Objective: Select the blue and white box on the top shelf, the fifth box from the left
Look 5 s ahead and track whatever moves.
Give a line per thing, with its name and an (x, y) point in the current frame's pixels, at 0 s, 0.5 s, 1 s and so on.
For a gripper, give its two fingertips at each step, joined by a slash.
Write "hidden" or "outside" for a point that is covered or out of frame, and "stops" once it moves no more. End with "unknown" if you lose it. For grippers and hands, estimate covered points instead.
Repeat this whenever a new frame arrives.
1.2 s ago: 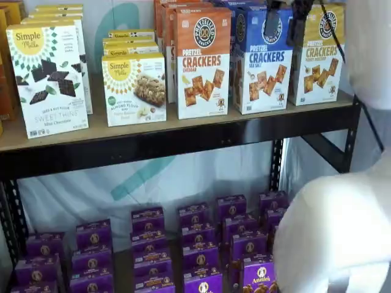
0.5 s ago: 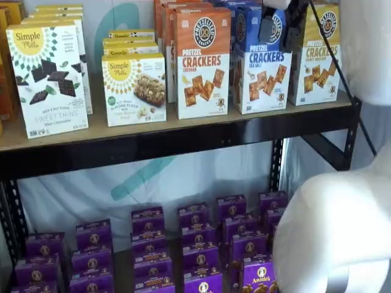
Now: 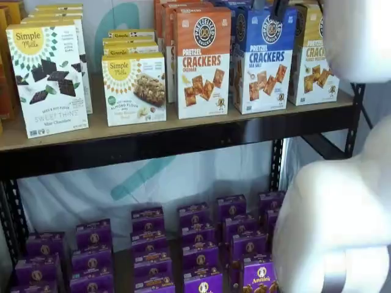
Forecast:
gripper: (257, 10)/(276, 21) (256, 8)/(273, 19) (254, 5)/(270, 17) (253, 3)/(267, 15) (253, 6)/(267, 18) (253, 9)/(268, 21) (255, 13)/(269, 26) (256, 17)/(270, 30) (258, 18)/(272, 32) (259, 19)/(270, 33) (260, 21)/(269, 34)

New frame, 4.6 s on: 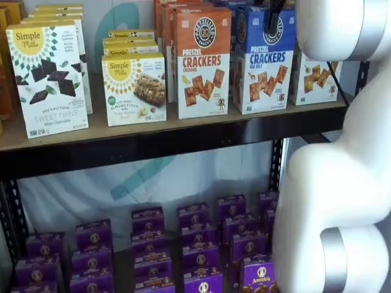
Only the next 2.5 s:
blue and white pretzel crackers box: (265, 60) (265, 60) (267, 60) (271, 63) (278, 76) (287, 96)
gripper: (259, 20)/(270, 33) (260, 21)/(268, 35) (261, 20)/(270, 33) (265, 20)/(275, 35) (272, 30)/(283, 48) (280, 48)/(292, 66)

